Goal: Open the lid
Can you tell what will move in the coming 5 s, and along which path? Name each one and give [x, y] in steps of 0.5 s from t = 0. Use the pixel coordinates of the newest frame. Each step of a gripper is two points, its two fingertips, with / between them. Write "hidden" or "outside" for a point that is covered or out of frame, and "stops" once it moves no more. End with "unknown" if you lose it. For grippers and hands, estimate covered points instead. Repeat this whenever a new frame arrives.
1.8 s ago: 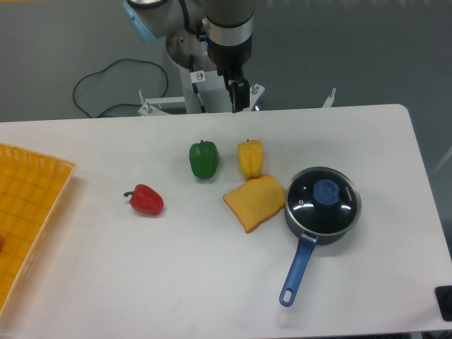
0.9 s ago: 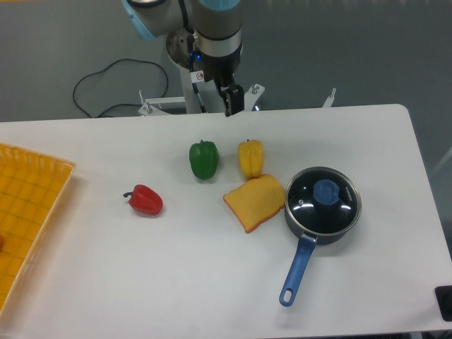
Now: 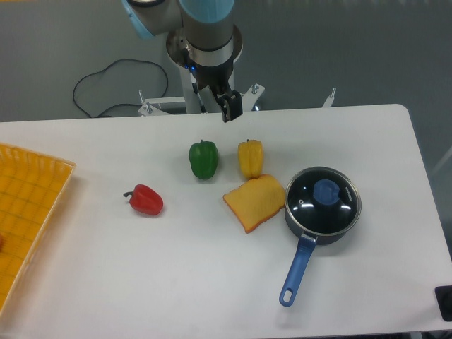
gripper: [227, 118]/[203, 88] [236, 131]/[209, 103] [246, 146]/[218, 119] [259, 155]/[237, 124] [276, 161]/[259, 127] [297, 182]/[280, 148] [324, 190]/[315, 153] [338, 210]/[328, 173] [342, 213]/[331, 177] [339, 214]/[328, 178] [336, 215]/[325, 179]

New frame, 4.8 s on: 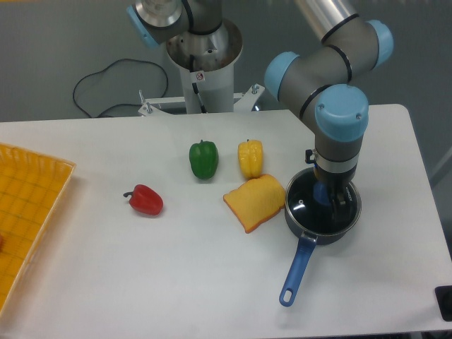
glass lid with blue knob: [323, 201] [323, 201] [323, 201] [323, 201] [323, 201] [323, 201] [323, 200] [323, 200] [320, 197] [309, 187] [295, 175]
gripper: [336, 214]/[326, 178] [337, 214]/[326, 178] [335, 213]/[325, 177] [333, 213]/[323, 178] [332, 212]/[321, 177] [334, 211]/[322, 177] [333, 206]/[324, 182] [333, 206]/[325, 184] [332, 201]/[325, 181] [319, 192]/[310, 171] [306, 176]/[296, 155]

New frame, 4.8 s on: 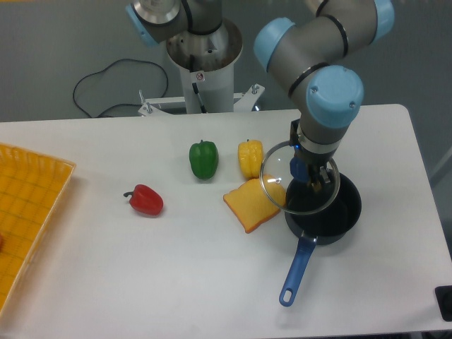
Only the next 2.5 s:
glass lid with blue knob: [299, 177] [287, 172] [268, 171] [241, 175] [219, 178] [211, 177]
gripper: [310, 180]/[301, 160] [297, 172]/[285, 153] [281, 168]/[268, 150] [250, 173]/[233, 157] [229, 175]/[213, 159] [222, 175]/[206, 158]

